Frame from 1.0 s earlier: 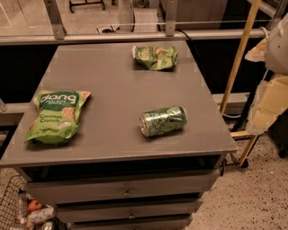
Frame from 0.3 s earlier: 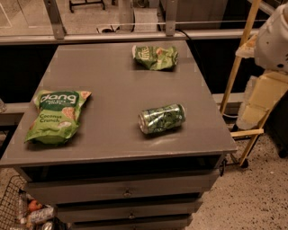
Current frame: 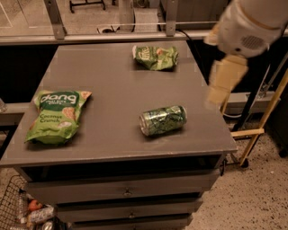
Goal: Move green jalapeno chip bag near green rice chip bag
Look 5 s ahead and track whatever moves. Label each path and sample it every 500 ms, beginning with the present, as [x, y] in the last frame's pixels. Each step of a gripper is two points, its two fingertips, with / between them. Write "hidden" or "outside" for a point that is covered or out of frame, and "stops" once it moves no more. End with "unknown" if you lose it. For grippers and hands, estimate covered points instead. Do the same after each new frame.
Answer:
green jalapeno chip bag: [155, 57] [155, 57] [155, 57] [155, 57] [155, 57] [155, 57] [155, 57] [155, 58] [155, 58] [150, 54] [137, 48]
robot gripper: [211, 106]/[205, 41] [163, 86]/[163, 31] [140, 79]/[147, 28] [137, 81]/[148, 34] [130, 77]/[141, 36] [126, 75]/[137, 37] [129, 75]/[139, 39] [132, 73]/[139, 42] [135, 67]/[138, 49] [133, 55]/[132, 46] [122, 44]/[121, 38]

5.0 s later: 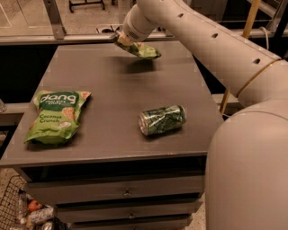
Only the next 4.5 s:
green jalapeno chip bag: [137, 48] [130, 49] [122, 52] [96, 59] [79, 64] [72, 67] [76, 67] [75, 68] [80, 80] [81, 82]
robot gripper: [122, 44]/[121, 38] [116, 45]/[115, 40] [108, 49]/[107, 44] [82, 58]/[82, 52] [65, 61]/[65, 55] [59, 62]/[59, 56] [63, 64]/[63, 57] [63, 67]/[62, 55] [67, 81]/[60, 45] [80, 88]/[72, 28]

